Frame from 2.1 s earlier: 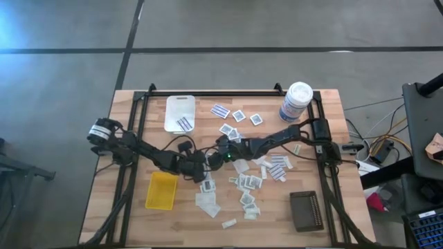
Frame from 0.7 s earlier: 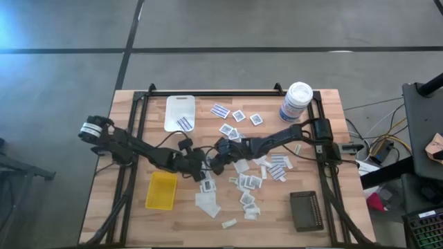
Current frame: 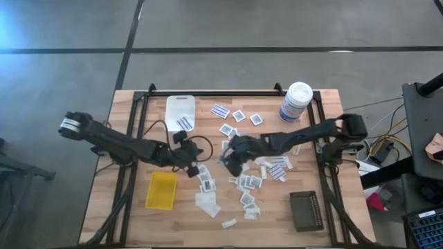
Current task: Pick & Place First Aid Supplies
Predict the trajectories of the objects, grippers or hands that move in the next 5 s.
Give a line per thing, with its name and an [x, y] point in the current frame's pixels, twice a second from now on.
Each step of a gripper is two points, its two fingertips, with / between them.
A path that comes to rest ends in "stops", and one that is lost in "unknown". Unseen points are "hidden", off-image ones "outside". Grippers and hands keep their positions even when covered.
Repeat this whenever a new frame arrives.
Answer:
small square wipe packet: [221, 160] [244, 165] [271, 181] [292, 199] [303, 209] hidden hidden [300, 214] stops
robot's left gripper: [203, 150]/[203, 150] [198, 147]/[198, 147] [197, 148]/[197, 148] [197, 148]/[197, 148] [197, 148]/[197, 148] [197, 148]/[197, 148] [197, 148]/[197, 148] [197, 148]/[197, 148] [198, 152]/[198, 156] [205, 149]/[206, 153] [219, 152]/[219, 155]
robot's right gripper: [226, 160]/[226, 160] [251, 165]/[251, 165] [279, 178]/[279, 178] [298, 198]/[298, 198] [307, 208]/[307, 208] [306, 214]/[306, 214] [309, 213]/[312, 211] [301, 196]/[304, 194] [284, 175]/[287, 172] [276, 162]/[279, 159] [274, 153]/[277, 151]

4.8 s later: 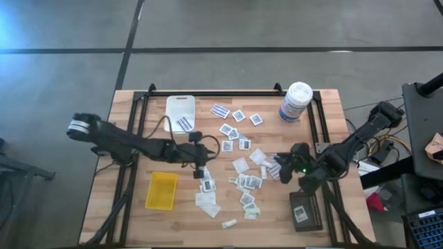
small square wipe packet: [227, 146] [227, 146] [227, 146] [227, 146] [227, 146] [227, 145] [226, 145] [226, 145] [227, 147] [230, 149] [237, 157]
robot's left gripper: [215, 153]/[215, 156] [223, 149]/[223, 151] [225, 147]/[225, 147] [224, 146]/[224, 146] [223, 148]/[223, 148] [221, 148]/[221, 148] [220, 148]/[220, 148] stops
robot's right gripper: [274, 157]/[277, 154] [268, 151]/[271, 149] [255, 149]/[256, 148] [243, 151]/[244, 149] [235, 148]/[237, 147] [236, 144]/[238, 143] [230, 145]/[233, 143] [225, 149]/[228, 147] [225, 150]/[226, 150] [227, 152]/[227, 152] [240, 163]/[240, 163]

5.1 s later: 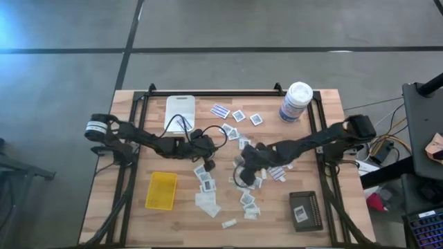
small square wipe packet: [239, 161] [262, 184] [282, 201] [295, 206] [302, 205] [302, 201] [303, 203] [303, 205] stops
robot's left gripper: [218, 148]/[218, 148] [217, 149]/[217, 149] [217, 149]/[217, 149] [217, 149]/[217, 149] [217, 149]/[217, 149] [217, 149]/[217, 149] [218, 149]/[218, 149] [223, 155]/[223, 155] [227, 157]/[227, 157] [231, 159]/[231, 159] [236, 162]/[236, 162]
robot's right gripper: [243, 167]/[243, 167] [262, 187]/[262, 187] [289, 209]/[289, 209] [306, 216]/[306, 216] [308, 214]/[308, 214] [305, 210]/[305, 210] [305, 212]/[308, 209] [296, 208]/[300, 205] [274, 184]/[277, 180] [262, 163]/[265, 160] [258, 151]/[261, 149]

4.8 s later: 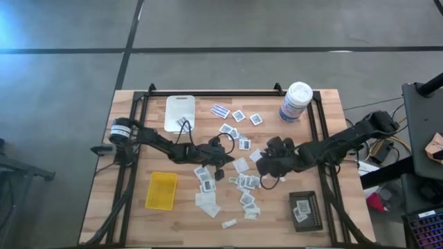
robot's right gripper: [261, 153]/[265, 150] [252, 151]/[254, 149] [249, 159]/[250, 157] [243, 164]/[247, 161] [243, 167]/[247, 165] [243, 173]/[246, 171] [243, 171]/[246, 169] stops

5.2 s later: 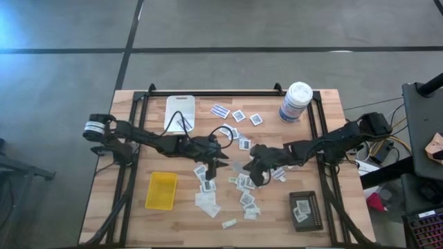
white gauze packet: [240, 167] [237, 170] [235, 172] [233, 173] [232, 172] [229, 169] [222, 162] [200, 143] hidden hidden hidden
robot's left gripper: [228, 158]/[228, 164] [228, 160]/[229, 165] [228, 165]/[228, 170] [227, 168]/[227, 170] [227, 170]/[227, 170] [225, 168]/[225, 168] [220, 160]/[220, 160] [200, 132]/[200, 132] [185, 115]/[185, 115] [180, 118]/[180, 118] [183, 119]/[183, 119]

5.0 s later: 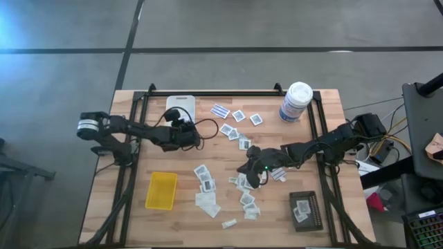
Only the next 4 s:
robot's left gripper: [183, 119]/[183, 119] [185, 119]/[185, 119] [184, 119]/[186, 122] [184, 115]/[186, 119] [192, 120]/[194, 125] [211, 145]/[212, 150] [219, 162]/[219, 167] [225, 159]/[225, 164] [234, 150]/[235, 154]
robot's right gripper: [237, 171]/[237, 171] [236, 169]/[237, 166] [236, 171]/[237, 166] [237, 175]/[238, 170] [248, 172]/[248, 169] [249, 172]/[250, 170] [245, 177]/[246, 174] [242, 170]/[243, 167] [242, 152]/[243, 150]

